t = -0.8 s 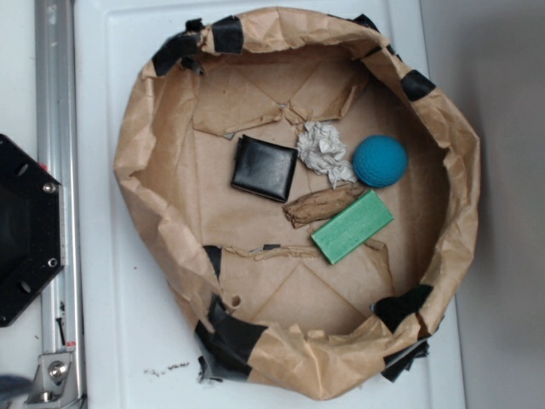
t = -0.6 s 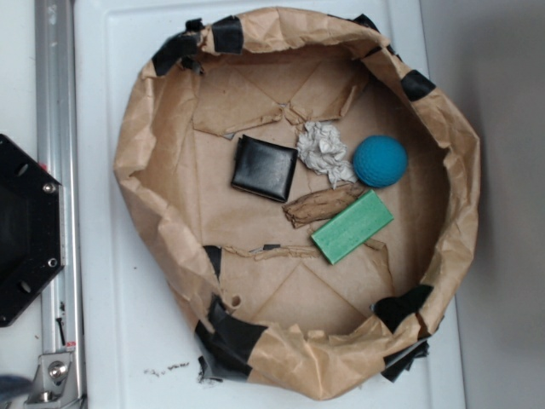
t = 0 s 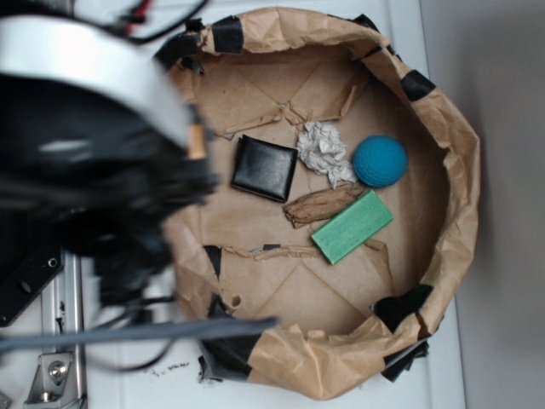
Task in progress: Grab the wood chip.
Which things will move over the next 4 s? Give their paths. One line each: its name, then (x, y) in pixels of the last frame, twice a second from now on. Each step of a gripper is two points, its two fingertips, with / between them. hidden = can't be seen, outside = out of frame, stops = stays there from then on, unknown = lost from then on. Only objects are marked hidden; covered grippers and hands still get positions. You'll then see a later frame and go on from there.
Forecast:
brown wood chip: (322, 205) hidden hidden hidden hidden hidden hidden (272, 214) (272, 210)
black leather wallet: (264, 168) (264, 168) (264, 168) (255, 166) (255, 166) (255, 166) (228, 170) (213, 178) (209, 179)
green rectangular block: (352, 227) (352, 227) (352, 227) (352, 226) (351, 225) (382, 214) (372, 215) (367, 216) (366, 216)
crumpled white paper: (324, 153) hidden hidden hidden hidden hidden (375, 126) hidden hidden
black robot gripper: (153, 166)/(166, 226) (295, 155)/(308, 214) (300, 165)/(313, 218) (303, 174)/(315, 220) (308, 181)/(318, 215) (335, 143)/(340, 171) (318, 153)/(321, 181) (303, 189)/(305, 219) (307, 190)/(309, 223)

